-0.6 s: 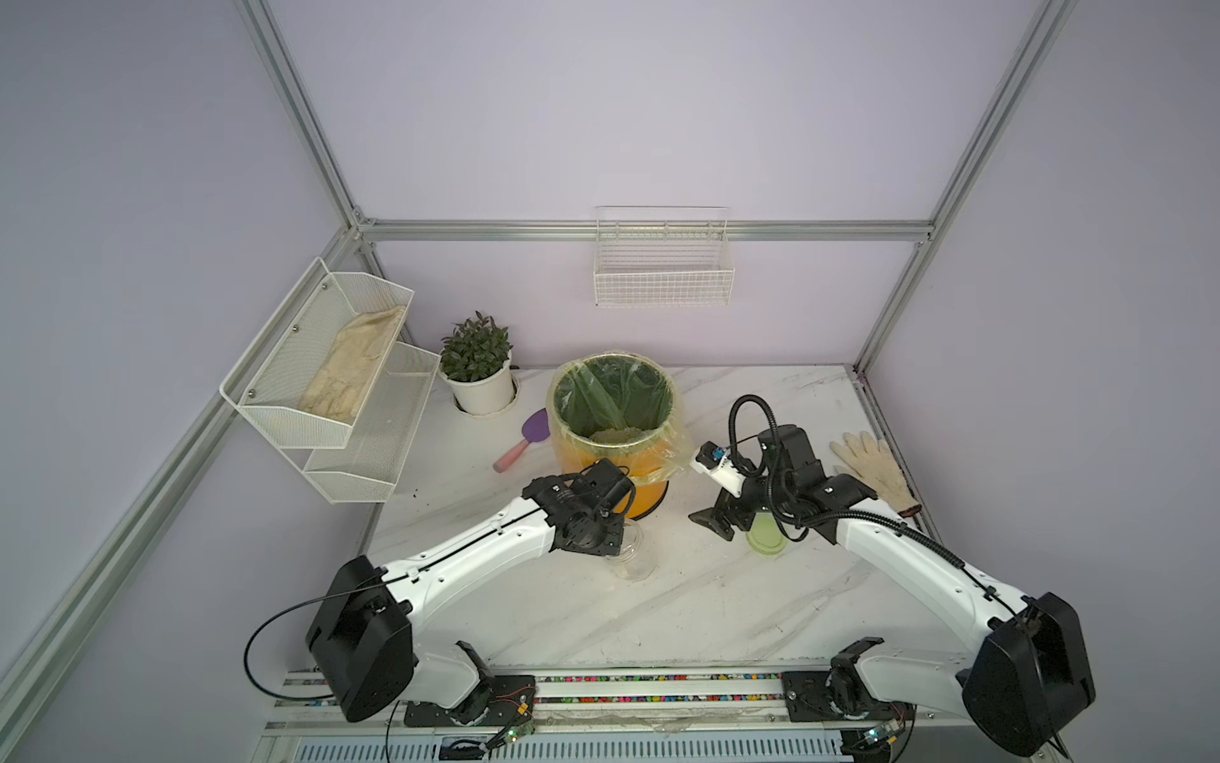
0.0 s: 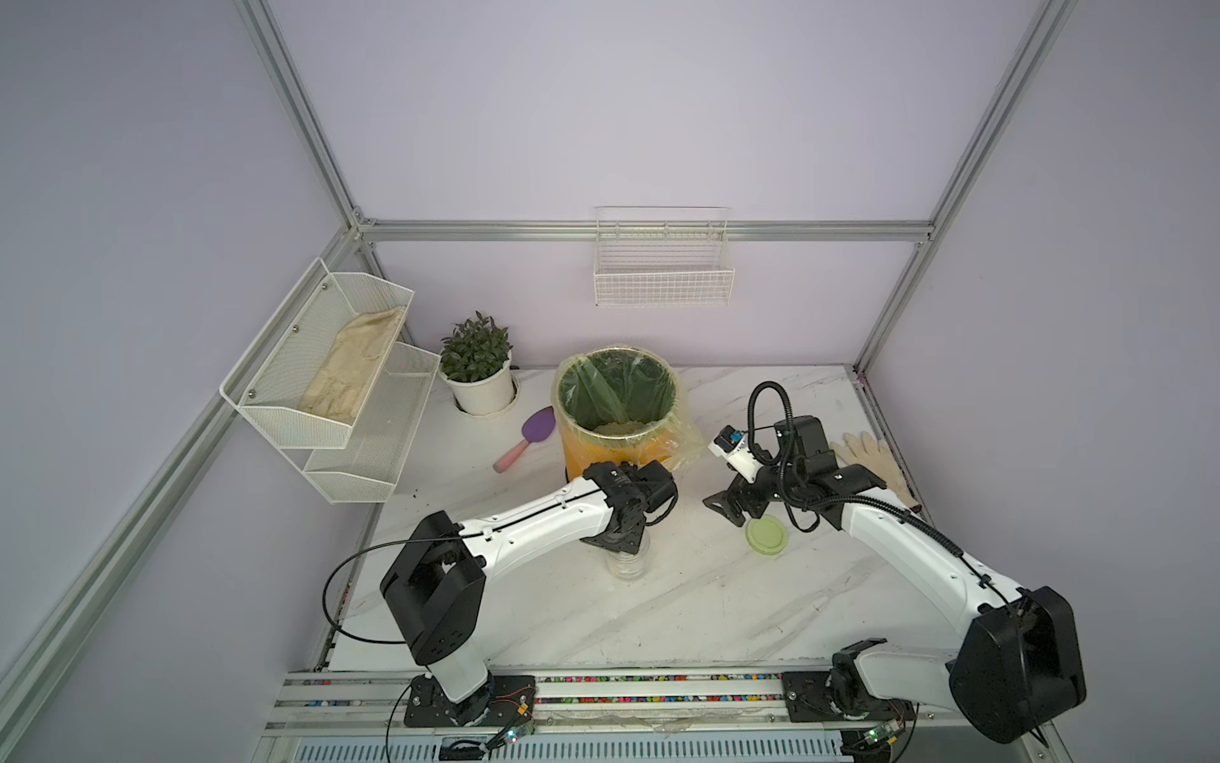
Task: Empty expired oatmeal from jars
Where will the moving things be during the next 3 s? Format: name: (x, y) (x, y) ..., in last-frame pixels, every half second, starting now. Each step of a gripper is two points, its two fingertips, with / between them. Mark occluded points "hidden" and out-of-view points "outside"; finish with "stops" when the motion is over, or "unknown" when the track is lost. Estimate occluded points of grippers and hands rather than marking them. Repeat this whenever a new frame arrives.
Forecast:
robot's left gripper: (605, 536)/(609, 537) (594, 528)/(622, 535) (565, 533)/(621, 539) (468, 527)/(524, 510) (428, 521)/(485, 495) (435, 508)/(485, 490) (458, 473)/(507, 466)
robot's right gripper: (706, 501)/(730, 467) (705, 503)/(729, 469) (705, 503)/(729, 469) (717, 461)/(752, 441) (753, 442)/(796, 438) (759, 448)/(802, 447) (766, 451)/(809, 453)

